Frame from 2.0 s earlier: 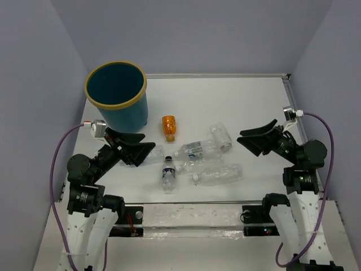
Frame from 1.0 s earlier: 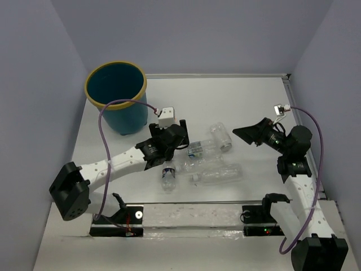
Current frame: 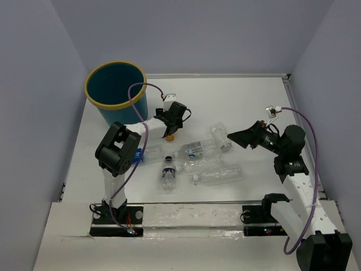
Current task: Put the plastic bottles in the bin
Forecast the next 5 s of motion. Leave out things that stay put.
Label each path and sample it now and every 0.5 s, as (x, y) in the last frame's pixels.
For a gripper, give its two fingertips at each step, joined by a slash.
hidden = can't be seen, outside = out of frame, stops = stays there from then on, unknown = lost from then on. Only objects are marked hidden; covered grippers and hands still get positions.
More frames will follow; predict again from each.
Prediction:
small orange bottle: (169, 128) (169, 85) (113, 69) (124, 101) hidden hidden hidden hidden hidden hidden hidden
bottle with blue label: (142, 155) (142, 155) (142, 155) (142, 155) (142, 155) (141, 155) (137, 152) (111, 96) (120, 68) (130, 81) hidden
robot's left gripper: (162, 124)/(175, 122) (160, 77)/(177, 75) (96, 60)/(112, 51) (92, 71)/(111, 61) (91, 109)/(113, 105) (93, 125)/(115, 122) (89, 124)/(112, 123) (88, 124)/(112, 138) (111, 122)/(130, 128) (119, 124)/(137, 128) (127, 127)/(143, 130)
robot's right gripper: (227, 135)/(232, 133) (219, 138)/(224, 135) (175, 153)/(182, 143) (144, 161)/(149, 142) (137, 160)/(139, 141) (134, 164)/(135, 148) (122, 160)/(124, 148) (93, 95)/(103, 79) (112, 55)/(124, 48) (110, 65)/(124, 56) (133, 84)/(144, 77)

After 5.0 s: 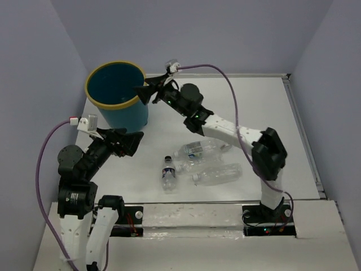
short clear wide-mouth bottle: (221, 137) (221, 137) (221, 137) (221, 137) (223, 135) (226, 133) (227, 133) (226, 132) (222, 129) (221, 115) (174, 84)
robot's left gripper: (127, 127)/(143, 130) (170, 133)/(187, 133) (206, 125)/(225, 125) (210, 129)/(228, 131) (212, 130)/(229, 131) (220, 121)/(229, 122) (217, 121)/(234, 123) (220, 127)/(236, 130) (219, 129)/(233, 132) (220, 117)/(233, 119) (129, 55)/(145, 48)
robot's right gripper: (133, 84)/(144, 77) (216, 127)/(219, 127) (253, 129)/(263, 131) (249, 134)/(262, 135) (247, 137)/(260, 137) (245, 138)/(258, 137) (242, 139)/(255, 138) (239, 139)/(252, 138) (237, 141)/(251, 137) (232, 145)/(245, 138) (211, 154)/(221, 146)

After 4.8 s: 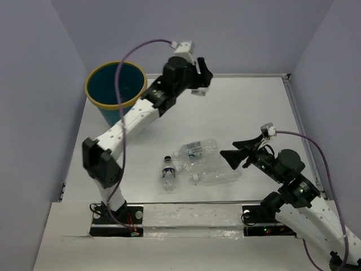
short clear wide-mouth bottle: (201, 80) (145, 89) (118, 97) (116, 99) stops
small bottle with black cap: (169, 173) (169, 173) (169, 173) (169, 173) hidden hidden hidden (128, 66) hidden (131, 94) (131, 94)
robot's left gripper: (197, 77)/(213, 76) (107, 68)/(122, 59) (102, 86)/(121, 74) (114, 107)/(132, 105) (114, 128)/(134, 129) (120, 136)/(138, 136) (106, 138)/(123, 131) (113, 137)/(131, 132) (118, 135)/(136, 132) (162, 143)/(179, 147) (189, 142)/(203, 155)
robot's right gripper: (220, 150)/(231, 142) (207, 155)/(217, 148) (177, 175)/(188, 166) (161, 171)/(176, 164) (155, 175)/(167, 170) (156, 174)/(165, 170) (149, 123)/(161, 117) (110, 72)/(123, 64) (104, 79)/(121, 67) (189, 112)/(197, 109) (227, 148)/(236, 148)

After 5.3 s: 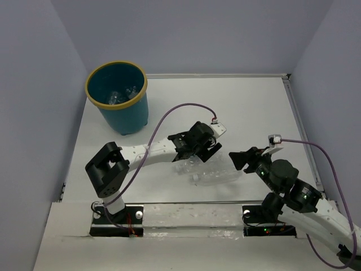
clear bottle with green-white label: (196, 150) (195, 148) (191, 139) (161, 91) (121, 77) (120, 87) (128, 95) stops
slim clear bottle with white cap: (200, 164) (200, 167) (200, 163) (197, 161) (196, 159) (195, 158) (191, 155) (186, 146) (162, 109) (124, 62) (125, 82)
large clear bottle with white cap: (218, 175) (218, 180) (219, 182) (219, 176) (218, 172) (218, 171) (218, 172) (217, 172) (216, 170) (214, 168) (213, 165)
robot's left gripper: (194, 138)/(207, 153) (192, 137)/(203, 152) (190, 132)/(198, 141) (168, 84)/(183, 90) (96, 68)/(111, 61) (89, 69)/(108, 57) (114, 88)/(133, 86) (128, 123)/(146, 126) (115, 129)/(134, 127) (142, 148)/(155, 146) (147, 151)/(159, 150)
robot's right gripper: (229, 151)/(239, 151) (229, 155)/(240, 155) (221, 161)/(235, 160) (211, 173)/(225, 169) (208, 171)/(225, 165) (200, 158)/(218, 154) (188, 149)/(205, 149) (183, 145)/(194, 145) (156, 84)/(167, 83) (118, 56)/(128, 52) (113, 69)/(129, 62)

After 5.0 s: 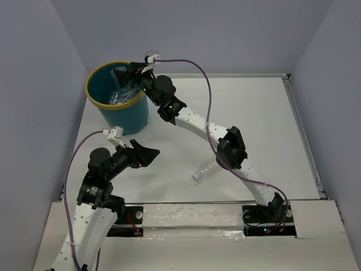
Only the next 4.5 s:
slim clear bottle with white cap: (125, 82) (134, 86) (134, 86) (134, 86) (134, 86) hidden (134, 86) stops
large clear bottle with white cap: (213, 165) (214, 165) (214, 165) (213, 164) (200, 149) (157, 98) (108, 67) (113, 76) (120, 88) (116, 89)
robot's left gripper: (147, 151)/(159, 150) (178, 155)/(192, 161) (210, 151)/(225, 163) (217, 151)/(229, 163) (211, 144)/(222, 153) (153, 80)/(169, 81) (90, 52)/(106, 45) (86, 56)/(107, 48) (98, 55)/(125, 51) (121, 105)/(141, 111)
robot's right gripper: (113, 69)/(129, 62) (174, 88)/(189, 83) (242, 133)/(254, 138) (254, 141)/(264, 147) (255, 141)/(265, 146) (238, 144)/(248, 147) (225, 144)/(234, 146) (226, 144)/(235, 144) (224, 144)/(233, 144) (244, 137)/(253, 133)

